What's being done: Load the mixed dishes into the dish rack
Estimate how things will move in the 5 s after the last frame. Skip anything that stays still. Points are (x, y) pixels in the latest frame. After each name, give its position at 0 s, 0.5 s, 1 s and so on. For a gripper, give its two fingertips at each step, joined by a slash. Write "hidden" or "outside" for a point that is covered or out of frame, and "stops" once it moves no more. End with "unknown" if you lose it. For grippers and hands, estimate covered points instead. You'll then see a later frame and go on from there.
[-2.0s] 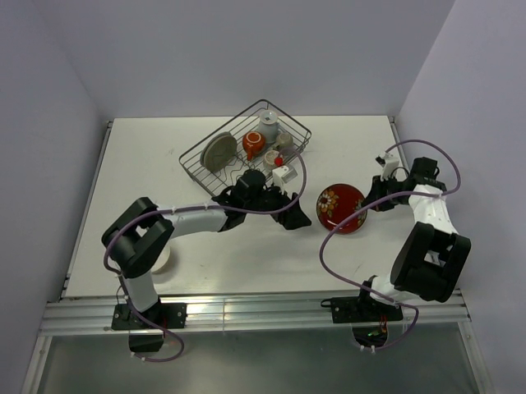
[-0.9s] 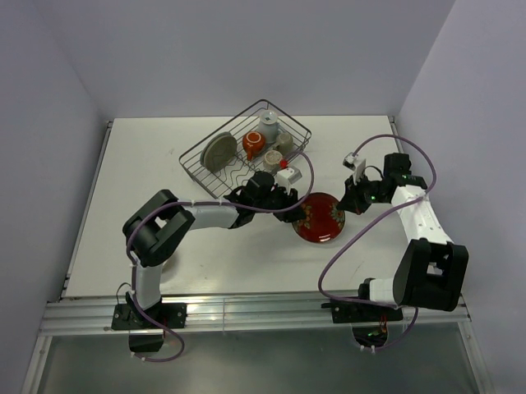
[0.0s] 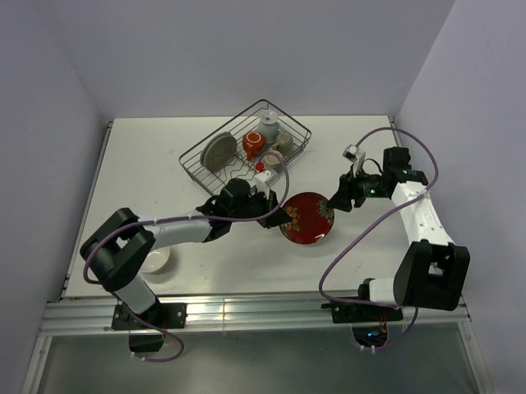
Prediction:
red floral plate: (307, 218) (278, 196) (244, 138) (230, 143) (225, 141) (226, 146) (224, 154) stops
robot's left gripper: (290, 218)/(291, 218) (261, 195)/(261, 196) (227, 140)/(228, 141) (213, 141)/(214, 142) (210, 139)/(211, 139) (212, 143)/(213, 144) (211, 154)/(212, 155) (209, 148)/(218, 153) (196, 129)/(218, 138) (162, 161)/(193, 159) (129, 187)/(158, 179)
robot's right gripper: (327, 204)/(334, 197) (326, 193)/(332, 184) (323, 202)/(329, 195) (323, 200)/(330, 194) (323, 201)/(330, 195) (323, 201)/(330, 195) (323, 202)/(329, 196) (323, 202)/(330, 196) (321, 204)/(328, 197) (273, 224)/(275, 213) (194, 253)/(204, 241)

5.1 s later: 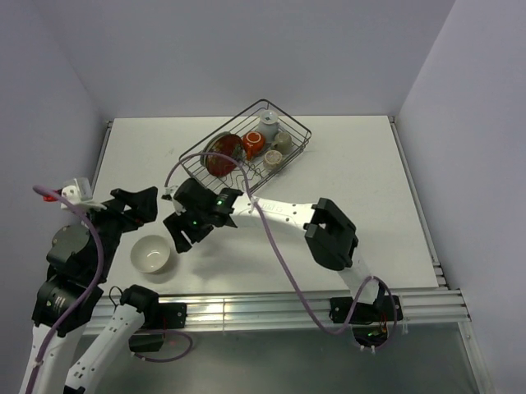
cream bowl: (151, 254) (151, 254) (154, 257) (167, 243) (211, 196) (261, 175) (272, 173) stops
robot's left gripper: (125, 195)/(154, 186) (118, 208)/(145, 198) (119, 215)/(141, 202) (131, 206)/(153, 200) (159, 172)/(179, 168) (227, 159)/(239, 145) (252, 167)/(264, 151) (256, 173)/(268, 155) (257, 177)/(270, 157) (260, 184)/(274, 164) (261, 185)/(275, 165)
robot's right gripper: (179, 250)/(193, 239) (162, 256)/(178, 249) (170, 251)/(170, 251) (177, 236)/(178, 235) (204, 186)/(205, 185) (275, 169)/(275, 169) (281, 169)/(281, 169) (278, 168)/(279, 168) stops

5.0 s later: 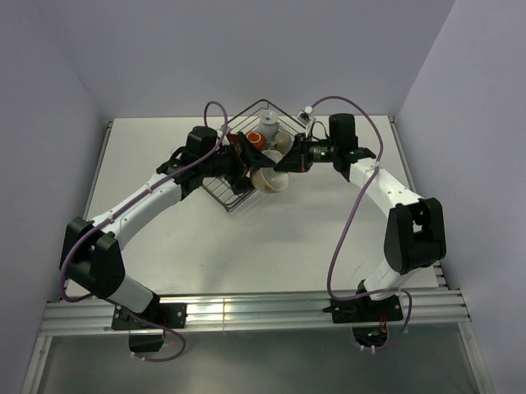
cream bowl: (269, 172) (269, 175) (267, 175) (265, 175) (264, 176) (264, 177) (265, 178) (254, 177) (237, 151) (222, 150) hidden
robot's left gripper: (261, 185)/(275, 164) (261, 188)/(277, 169) (260, 191)/(277, 173) (260, 193)/(277, 176) (261, 194)/(275, 181) (261, 195)/(274, 183) (262, 195)/(274, 184) (250, 194)/(263, 183) (229, 162)/(246, 156) (212, 160)/(231, 160) (211, 150)/(230, 157)
robot's right gripper: (275, 167)/(275, 167) (274, 171)/(274, 171) (271, 170)/(272, 170) (268, 172)/(268, 172) (267, 172)/(268, 172) (267, 172)/(268, 172) (264, 174)/(269, 171) (273, 172)/(278, 168) (297, 169)/(303, 165) (298, 176)/(304, 172) (299, 176)/(305, 173)

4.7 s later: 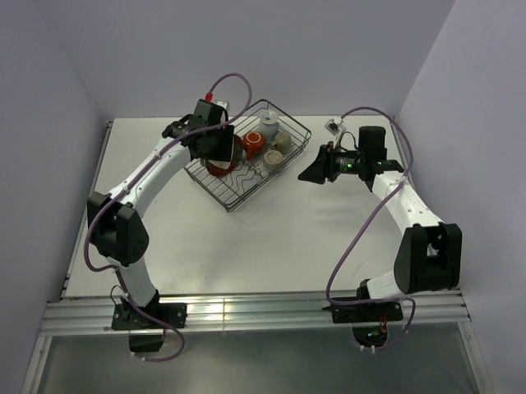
robot's left gripper: (209, 155)/(228, 157) (211, 147)/(229, 155) (217, 144)/(232, 155) (215, 149)/(229, 160) (215, 155)/(228, 167) (215, 155)/(228, 167) (215, 153)/(228, 165) (215, 153)/(229, 165) (218, 154)/(230, 167) (221, 151)/(236, 167) (222, 151)/(240, 168)

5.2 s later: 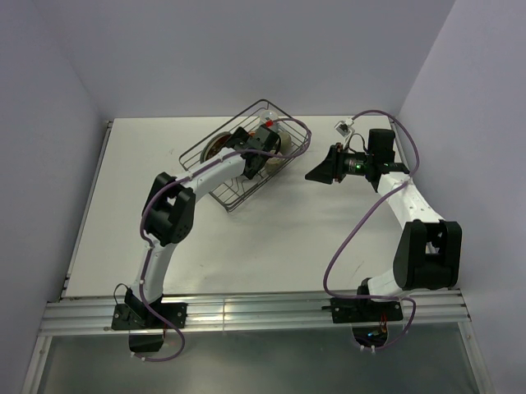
robot's left gripper: (223, 152)/(241, 168) (223, 153)/(242, 171) (224, 153)/(243, 172) (223, 153)/(243, 171) (226, 149)/(245, 167) (227, 145)/(246, 163) (233, 146)/(252, 164) (238, 150)/(257, 169) (240, 143)/(266, 157) (212, 162)/(241, 164) (208, 174)/(237, 176)
robot's right gripper: (306, 176)/(310, 173) (306, 176)/(310, 173) (306, 175)/(311, 173) (306, 175)/(311, 173) (307, 175)/(311, 172) (307, 175)/(312, 172) (308, 175)/(312, 172) (308, 175)/(313, 172) (311, 177)/(316, 174) (343, 153)/(371, 146) (363, 156)/(394, 155)

